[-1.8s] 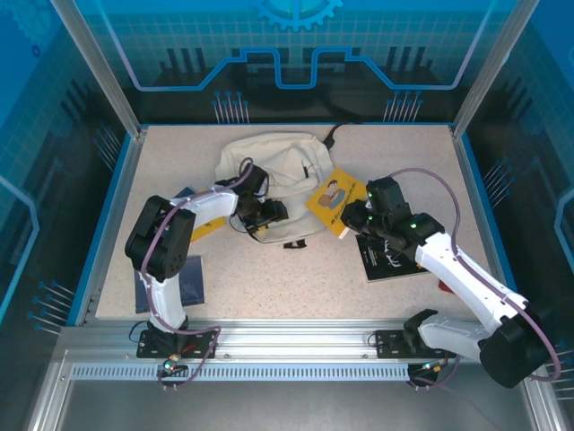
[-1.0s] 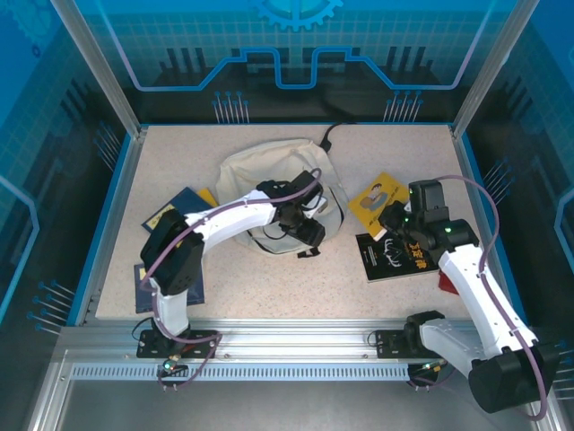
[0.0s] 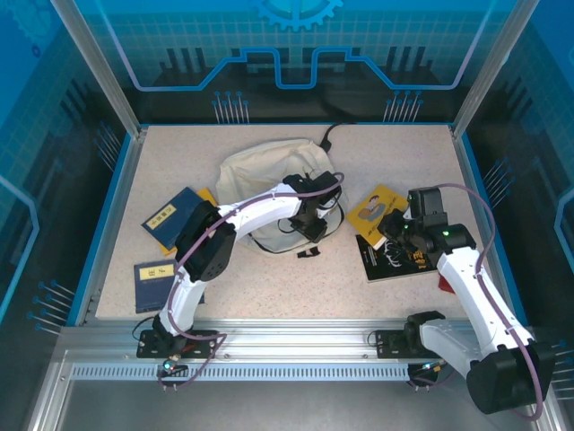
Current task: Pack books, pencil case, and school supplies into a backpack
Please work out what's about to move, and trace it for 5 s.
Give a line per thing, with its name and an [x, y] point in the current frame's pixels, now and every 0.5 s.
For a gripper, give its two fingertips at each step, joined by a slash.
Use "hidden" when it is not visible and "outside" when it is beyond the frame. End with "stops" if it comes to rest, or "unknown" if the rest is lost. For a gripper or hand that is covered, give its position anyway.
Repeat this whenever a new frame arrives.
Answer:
cream backpack: [282, 196] [282, 196] [282, 196] [282, 196] [289, 199] [295, 199] [299, 198] [293, 194] [287, 193] [284, 201] [281, 206]
yellow book with cartoon portrait: [379, 216] [379, 216] [379, 216] [379, 216] [371, 211] [343, 206] hidden hidden [287, 187] hidden hidden
robot's left gripper: [303, 224]/[312, 230] [300, 220]/[315, 229] [303, 229]/[311, 233] [304, 225]/[306, 226] [301, 198]/[302, 199] [306, 165]/[307, 165] [306, 163]/[307, 163] [293, 158]/[294, 158] [287, 171]/[288, 171] [273, 200]/[275, 200] [266, 196]/[290, 197]
robot's right gripper: [384, 225]/[388, 227] [384, 224]/[387, 227] [384, 226]/[387, 228] [384, 225]/[387, 228] [381, 223]/[384, 225] [348, 222]/[351, 224] [314, 191]/[316, 194] [283, 178]/[289, 185] [308, 194]/[321, 204] [380, 219]/[397, 232] [380, 230]/[397, 240]

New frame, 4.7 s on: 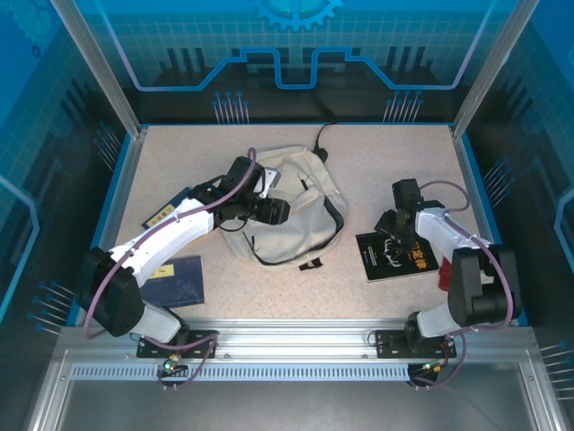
black book with orange title: [397, 253] [389, 246] [381, 239] [376, 235] [376, 235] [380, 225] [385, 213] [391, 200] [355, 189] [333, 187] [326, 186]
robot's left gripper: [260, 202]/[280, 205] [277, 196]/[300, 197] [330, 203]/[350, 206] [345, 217]/[362, 221] [345, 220]/[356, 223] [346, 220]/[355, 223] [343, 220]/[355, 225] [300, 183]/[328, 185] [295, 194]/[319, 185] [309, 181]/[324, 165] [316, 182]/[326, 166]
robot's right gripper: [386, 229]/[403, 241] [363, 217]/[379, 226] [383, 230]/[399, 242] [387, 244]/[399, 256] [384, 244]/[394, 254] [385, 233]/[390, 240] [388, 236]/[389, 236] [402, 204]/[402, 204] [369, 189]/[369, 189] [347, 187]/[347, 187] [344, 187]/[344, 187]

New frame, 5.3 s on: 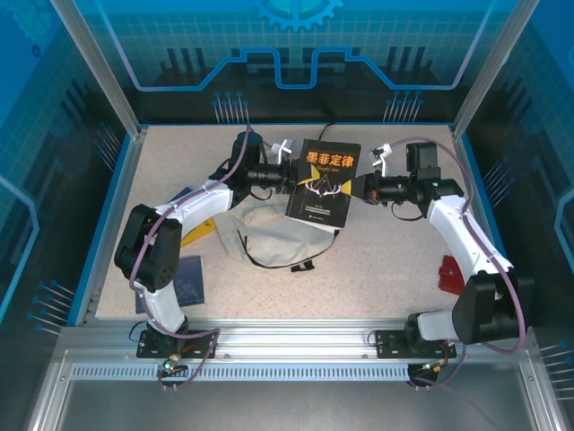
black book with orange title: [324, 184] [313, 177] [304, 171] [294, 165] [285, 159] [302, 175] [329, 183] [358, 190] [376, 195] [376, 195] [373, 198]
robot's left gripper: [315, 176]/[320, 169] [302, 166]/[304, 163] [278, 153]/[280, 150] [273, 153]/[274, 148] [270, 155]/[270, 151] [265, 174]/[269, 152] [258, 195]/[283, 184] [286, 219]/[310, 226] [291, 237]/[308, 248] [299, 236]/[304, 240] [304, 223]/[305, 224]
robot's right gripper: [344, 188]/[345, 189] [346, 185]/[359, 200] [316, 183]/[324, 204] [304, 170]/[307, 196] [305, 162]/[304, 177] [320, 179]/[321, 182] [367, 187]/[370, 190] [394, 195]/[396, 197] stops

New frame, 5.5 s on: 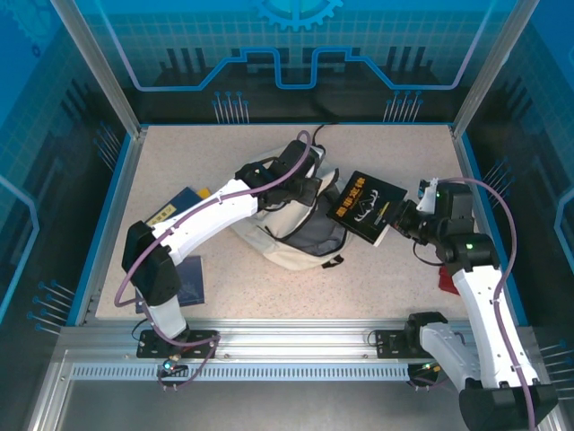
cream backpack: [290, 207] [292, 206] [293, 206] [293, 206] [293, 206] [297, 203] [305, 198] [314, 192] [325, 186] stops
black book with orange title: [367, 207] [341, 215] [308, 206] hidden hidden hidden hidden hidden hidden hidden hidden
robot's left gripper: [303, 178]/[304, 178] [309, 175]/[310, 175] [311, 176]/[312, 176] [308, 178]/[309, 178] [307, 180]/[308, 180] [296, 178]/[313, 180] [231, 212]/[255, 200] [256, 204]/[274, 196] [286, 185]/[307, 178] [211, 182]/[238, 168] [185, 206]/[209, 189]
robot's right gripper: [386, 209]/[389, 211] [358, 213]/[360, 216] [331, 205]/[332, 208] [306, 196]/[307, 199] [305, 198]/[310, 210] [349, 211]/[357, 226] [363, 204]/[380, 220] [352, 209]/[369, 225] [349, 210]/[368, 226] [337, 210]/[362, 226] [329, 206]/[354, 221]

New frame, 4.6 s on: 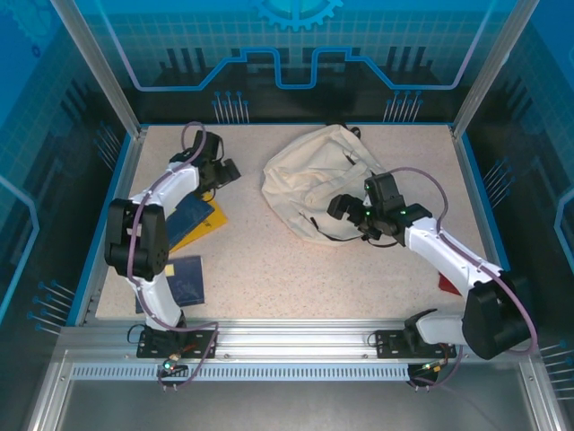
blue book with yellow label: [178, 218] [178, 218] [209, 220] [228, 230] [239, 242] [248, 256] [257, 269] [258, 269] [263, 267] stops
robot's left gripper: [199, 188]/[224, 172] [187, 204]/[211, 188] [221, 214]/[248, 203] [236, 215]/[264, 203] [234, 216]/[257, 207] [261, 245]/[279, 239] [234, 255]/[256, 246] [218, 269]/[235, 259] [218, 277]/[235, 264] [240, 273]/[255, 260] [241, 275]/[251, 266]
robot's right gripper: [335, 208]/[359, 223] [329, 205]/[354, 221] [328, 206]/[353, 221] [324, 207]/[349, 221] [321, 208]/[347, 221] [316, 207]/[345, 217] [283, 226]/[302, 224] [255, 245]/[268, 240] [266, 246]/[279, 240] [276, 247]/[288, 245] [273, 249]/[282, 248]

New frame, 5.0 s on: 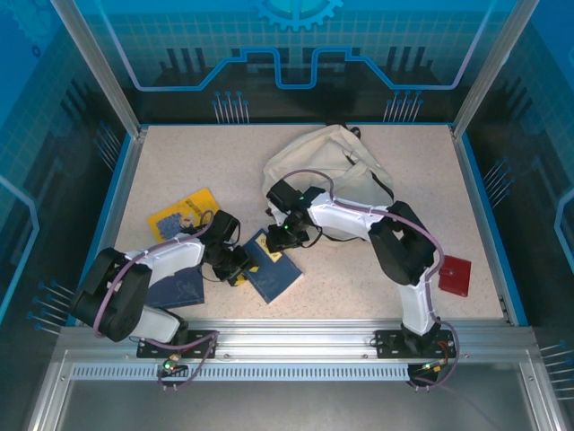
blue book with yellow label: [266, 266] [266, 265] [268, 260] [274, 251] [278, 250] [282, 244] [278, 243] [284, 197] [295, 168] [315, 167] [335, 165]
robot's left gripper: [241, 275]/[251, 266] [241, 275]/[250, 267] [240, 270]/[256, 257] [252, 263]/[267, 250] [258, 261]/[270, 251] [268, 246]/[277, 237] [264, 243]/[267, 241] [263, 196]/[265, 194] [284, 163]/[284, 160] [289, 161]/[289, 158] [287, 173]/[294, 155]
robot's right gripper: [273, 249]/[281, 247] [272, 248]/[277, 247] [284, 244]/[284, 244] [293, 237]/[293, 237] [296, 237]/[296, 237] [299, 236]/[299, 236] [294, 232]/[305, 235] [308, 205]/[326, 219] [316, 177]/[320, 199] [323, 168]/[321, 181] [334, 173]/[335, 175]

